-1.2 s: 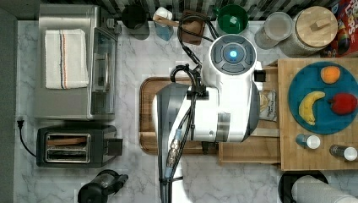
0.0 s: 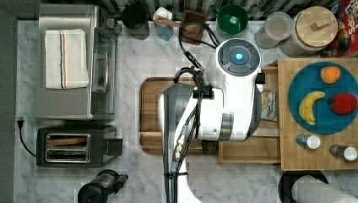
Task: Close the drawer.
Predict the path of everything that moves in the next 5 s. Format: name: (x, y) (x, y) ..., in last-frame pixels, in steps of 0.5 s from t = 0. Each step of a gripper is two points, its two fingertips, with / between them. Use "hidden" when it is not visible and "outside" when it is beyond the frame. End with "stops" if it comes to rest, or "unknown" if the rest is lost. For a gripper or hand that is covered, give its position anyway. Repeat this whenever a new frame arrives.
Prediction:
wooden drawer with black handle: (249, 115) (249, 115) (249, 115) (249, 115) (249, 115) (250, 115) (261, 115) (280, 115) (297, 114) (307, 114) (307, 114)
gripper: (219, 99)/(207, 89) (212, 95)/(187, 81) (181, 100)/(162, 97) (165, 115)/(161, 115) (182, 115)/(177, 116) (200, 109)/(195, 109) (213, 110)/(209, 111) (231, 109)/(227, 110) (258, 110)/(253, 111) (264, 110)/(260, 110) (264, 109)/(259, 111)

